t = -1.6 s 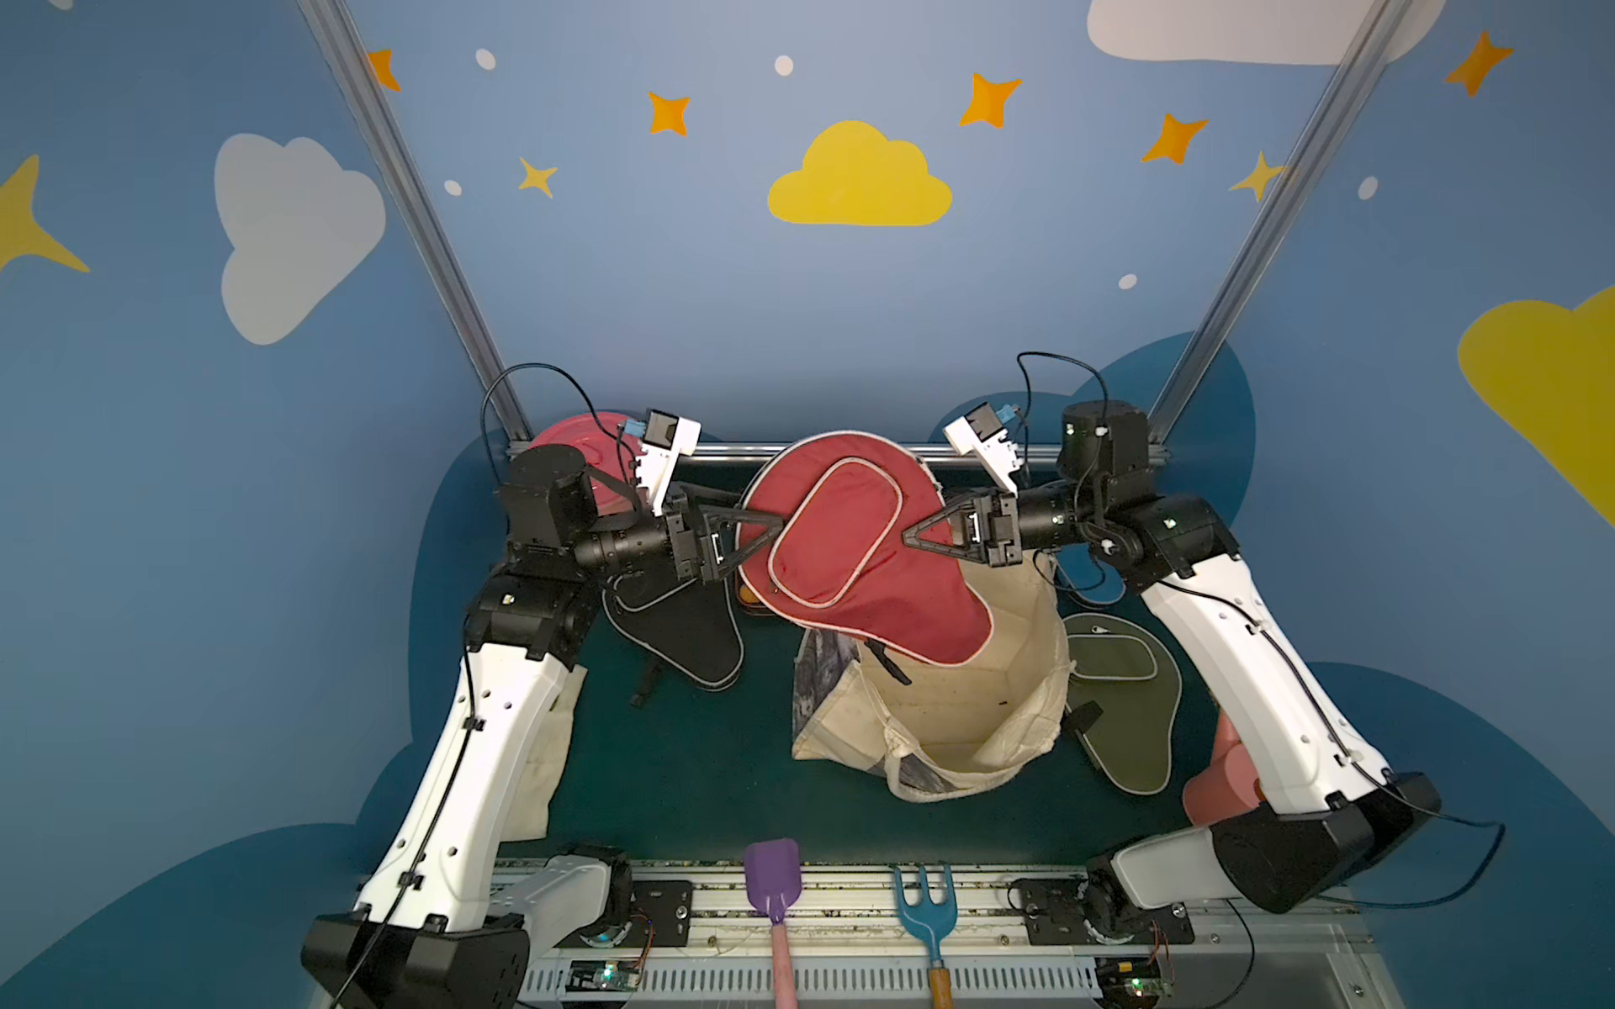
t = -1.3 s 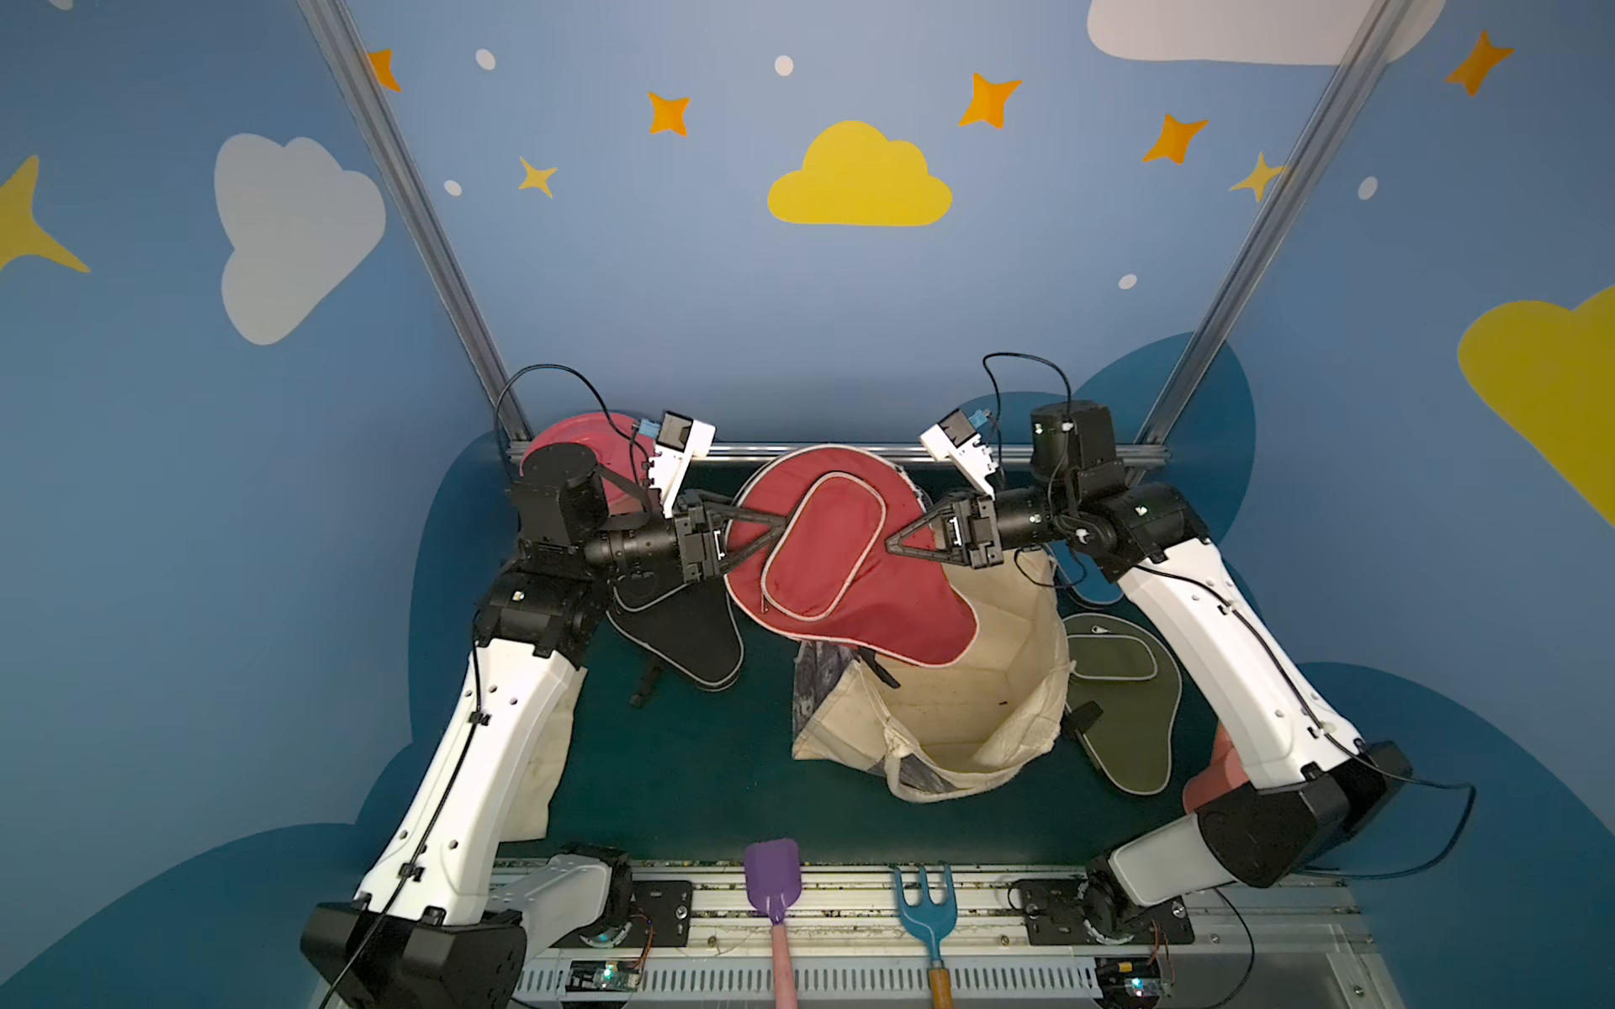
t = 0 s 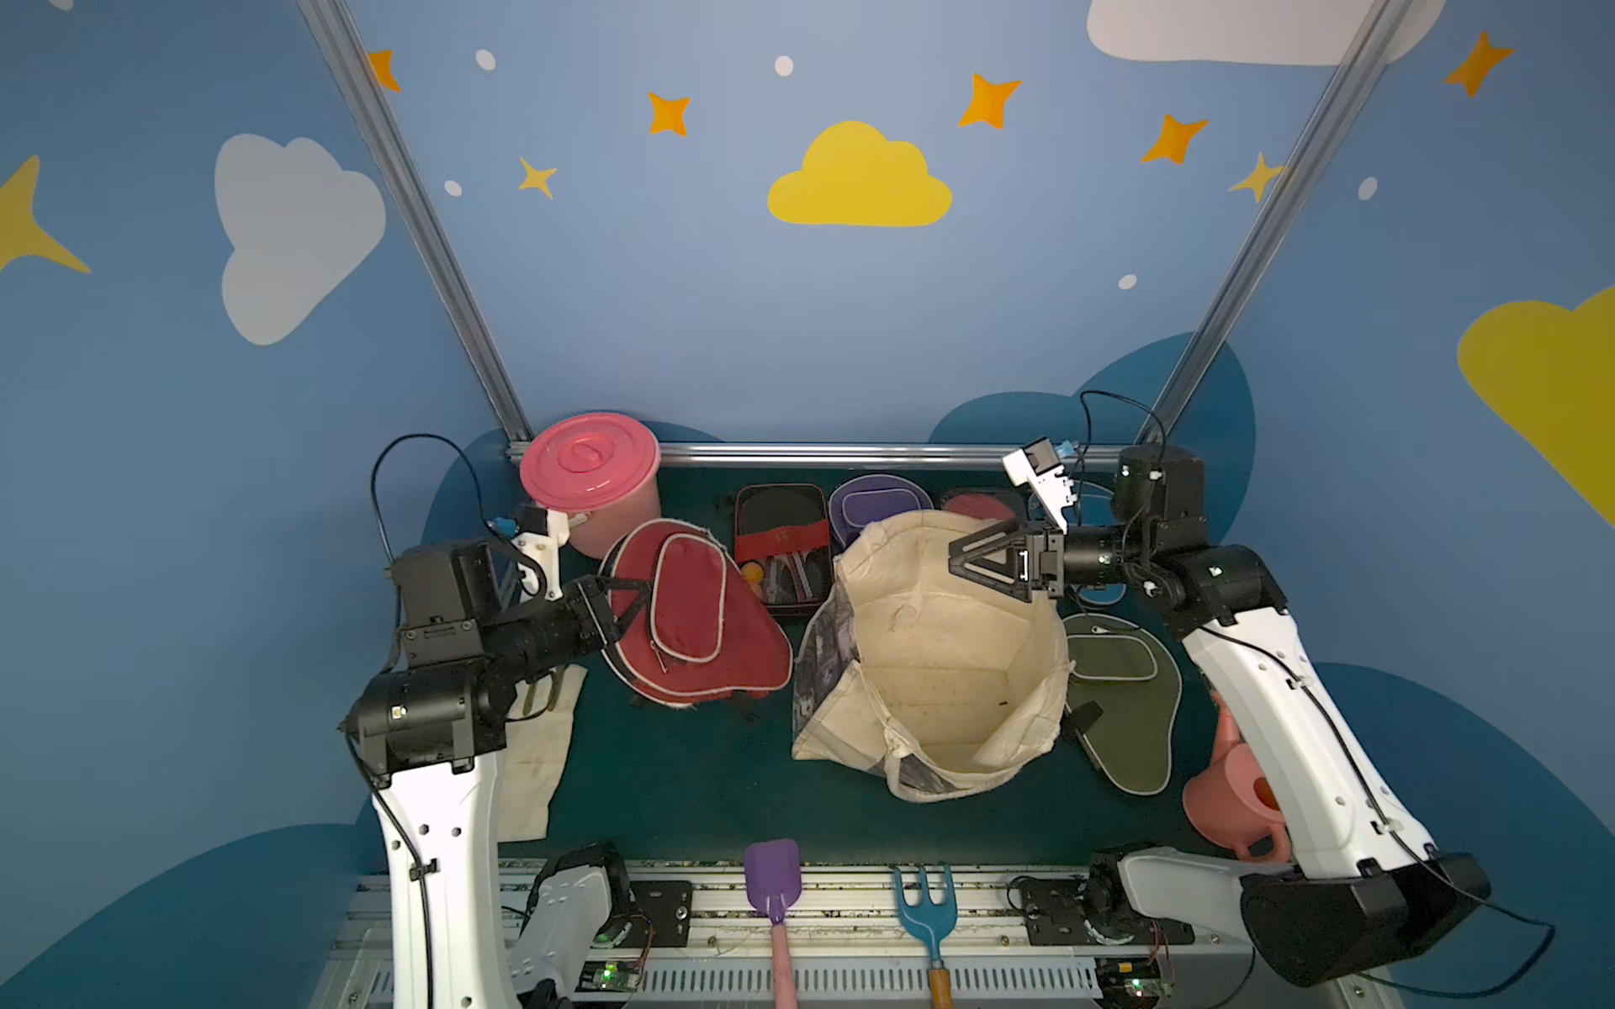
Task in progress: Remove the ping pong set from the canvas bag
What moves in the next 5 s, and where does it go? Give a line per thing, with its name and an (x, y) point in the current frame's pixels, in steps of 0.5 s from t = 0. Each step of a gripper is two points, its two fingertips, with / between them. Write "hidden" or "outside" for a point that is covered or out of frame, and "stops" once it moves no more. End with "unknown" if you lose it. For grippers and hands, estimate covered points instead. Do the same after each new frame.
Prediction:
red ping pong paddle case: (689, 618) (700, 693) (705, 722) (707, 733) (703, 730) (693, 737) (689, 749) (686, 762) stops
robot's left gripper: (633, 591)/(645, 587) (647, 667)/(658, 662) (657, 694)/(669, 688) (629, 711)/(663, 689) (618, 718)/(641, 698) (615, 749)/(643, 714) (603, 789)/(639, 735) (571, 671)/(638, 633) (600, 625)/(667, 615) (608, 639)/(671, 629) (603, 621)/(665, 610)
robot's right gripper: (951, 565)/(950, 552) (949, 562)/(948, 549) (947, 563)/(946, 550) (948, 562)/(948, 550) (951, 559)/(951, 547) (954, 558)/(954, 547) (961, 559)/(963, 551) (1031, 517)/(1052, 513) (1063, 590)/(1118, 596) (1046, 613)/(1103, 616) (1043, 623)/(1099, 626)

